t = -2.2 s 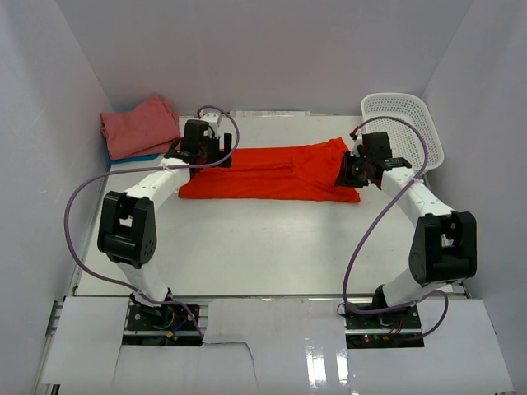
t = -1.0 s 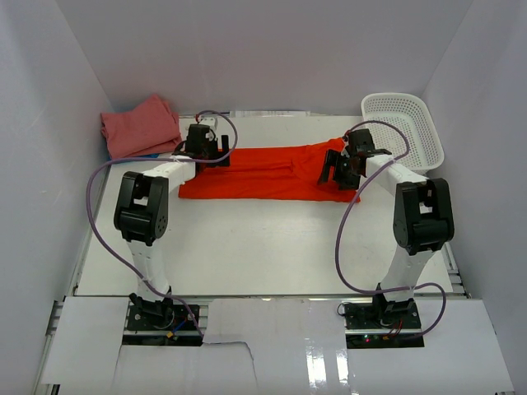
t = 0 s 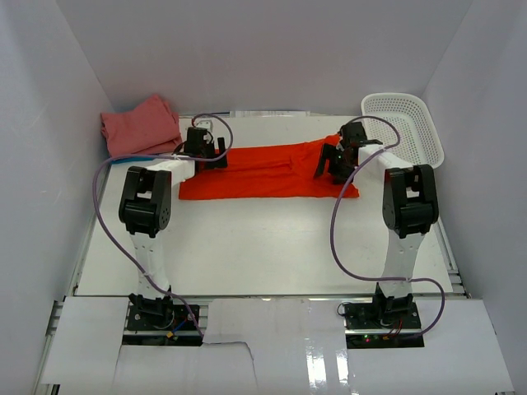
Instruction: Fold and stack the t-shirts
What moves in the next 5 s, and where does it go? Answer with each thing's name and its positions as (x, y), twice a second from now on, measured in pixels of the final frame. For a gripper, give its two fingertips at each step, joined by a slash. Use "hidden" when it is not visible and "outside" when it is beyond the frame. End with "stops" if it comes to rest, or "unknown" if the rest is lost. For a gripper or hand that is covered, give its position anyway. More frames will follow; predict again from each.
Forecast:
red-orange t-shirt: (271, 171) (269, 173) (268, 181) (271, 192) (276, 204) (277, 213) (277, 213) (278, 213) (279, 213) (280, 210) (280, 209)
robot's left gripper: (203, 164)/(224, 163) (199, 182)/(221, 179) (213, 207)/(236, 204) (222, 234)/(246, 229) (236, 244)/(260, 238) (249, 265)/(273, 261) (255, 264)/(279, 260) (257, 265)/(281, 262) (260, 268)/(285, 265) (270, 269)/(295, 266) (264, 268)/(289, 264)
robot's right gripper: (315, 177)/(334, 183) (313, 165)/(331, 170) (308, 151)/(326, 156) (303, 141)/(319, 146) (301, 138)/(316, 142) (294, 124)/(311, 126) (301, 146)/(320, 148) (302, 152)/(321, 154) (299, 155)/(317, 158) (291, 145)/(307, 148) (288, 142)/(304, 144)

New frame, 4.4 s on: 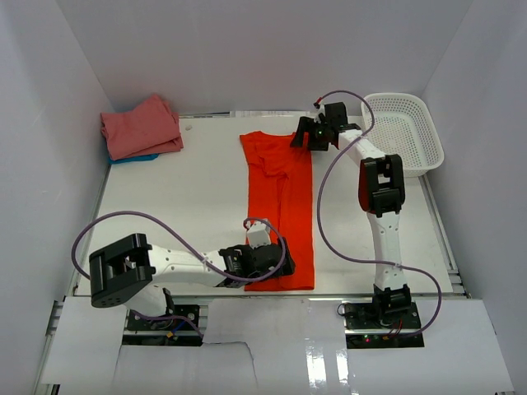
robot's left gripper: (269, 270)/(293, 266) (267, 269)/(292, 265) (237, 230)/(263, 223) (216, 210)/(241, 204) (227, 263)/(249, 259) (235, 284)/(257, 281) (247, 280)/(268, 274) (250, 284)/(270, 279) (249, 289)/(264, 283) (251, 289)/(263, 285) (243, 289)/(256, 282)
robot's right gripper: (291, 146)/(308, 149) (288, 142)/(304, 144) (295, 131)/(313, 132) (304, 171)/(322, 173) (315, 234)/(333, 234) (309, 265)/(326, 266) (301, 271)/(315, 272) (304, 278)/(316, 278) (308, 279)/(313, 279) stops

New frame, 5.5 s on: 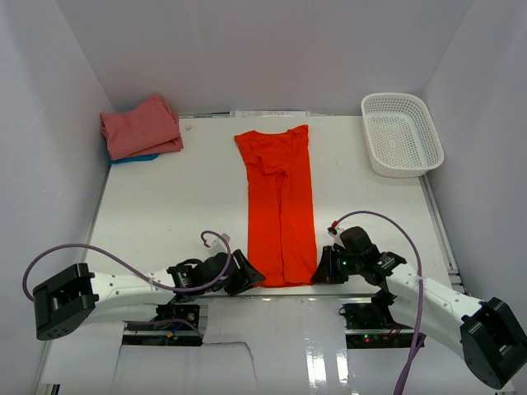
red-orange t-shirt: (280, 207) (280, 208) (280, 209) (280, 211) (279, 212) (279, 206) (279, 199) (279, 191) (279, 188) stops
robot's left gripper: (251, 286)/(262, 279) (251, 285)/(259, 280) (250, 285)/(250, 285) (249, 288)/(249, 288) (245, 289)/(245, 289) (245, 276)/(245, 276) (245, 251)/(245, 251) (245, 224)/(245, 224) (247, 205)/(247, 205) (248, 198)/(248, 198) (249, 192)/(249, 192)
robot's right gripper: (312, 281)/(313, 281) (312, 281)/(313, 281) (312, 281)/(313, 281) (317, 288)/(317, 288) (315, 281)/(315, 281) (314, 273)/(314, 273) (309, 257)/(309, 257) (312, 232)/(312, 232) (312, 216)/(312, 216) (310, 208)/(310, 208) (309, 198)/(309, 198)

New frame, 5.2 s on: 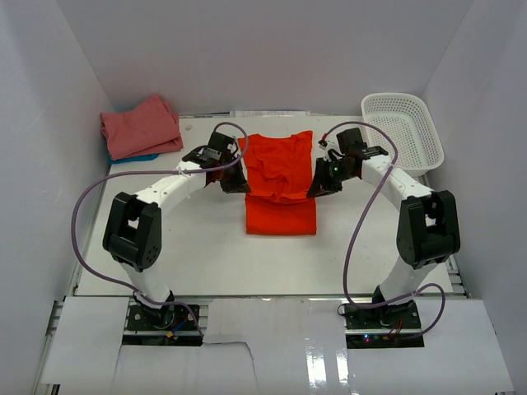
robot's left gripper: (249, 190)/(249, 190) (250, 187)/(250, 187) (250, 189)/(250, 189) (251, 185)/(251, 185) (251, 189)/(254, 188) (236, 183)/(256, 173) (244, 202)/(257, 197) (260, 227)/(260, 227) (275, 219)/(275, 219) (283, 219)/(283, 219) (279, 222)/(279, 222)
robot's right gripper: (308, 196)/(308, 196) (307, 189)/(307, 190) (307, 189)/(307, 189) (307, 189)/(307, 189) (304, 186)/(310, 188) (303, 177)/(313, 179) (301, 181)/(310, 181) (285, 198)/(285, 198) (275, 200)/(275, 200) (275, 200)/(275, 200) (273, 190)/(273, 190)

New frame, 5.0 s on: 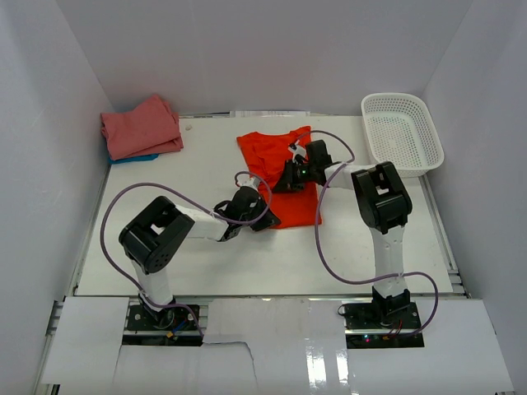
red-orange t-shirt: (281, 179) (282, 180) (280, 184) (278, 190) stops
robot's left gripper: (279, 222)/(279, 222) (276, 224)/(276, 224) (273, 228)/(273, 228) (263, 235)/(267, 234) (244, 215)/(259, 210) (225, 237)/(239, 231) (226, 235)/(240, 230) (225, 236)/(239, 230) (227, 235)/(240, 229) (233, 233)/(244, 227) (236, 232)/(246, 227)
robot's right gripper: (273, 190)/(273, 190) (271, 176)/(271, 176) (272, 161)/(272, 161) (283, 174)/(295, 175) (306, 229)/(319, 230) (306, 243)/(319, 247) (301, 235)/(311, 240) (302, 234)/(306, 236) stops

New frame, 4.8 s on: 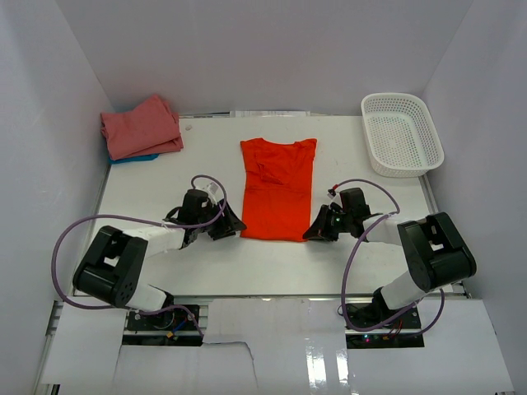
red-orange t-shirt: (278, 190) (278, 191) (278, 193) (278, 198) (281, 212) (282, 214) (282, 205) (280, 195) stops
robot's left gripper: (235, 232)/(245, 227) (240, 232)/(248, 228) (243, 234)/(243, 234) (245, 243)/(245, 243) (246, 258)/(246, 258) (248, 251)/(248, 251) (252, 227)/(252, 227) (245, 202)/(245, 202) (246, 196)/(246, 196) (246, 185)/(246, 185) (247, 176)/(247, 176)
robot's right gripper: (304, 236)/(304, 236) (304, 236)/(304, 236) (304, 237)/(304, 237) (301, 245)/(301, 245) (313, 261)/(313, 261) (317, 260)/(317, 260) (315, 238)/(315, 238) (311, 213)/(311, 213) (313, 207)/(313, 207) (310, 199)/(311, 199) (310, 184)/(310, 184)

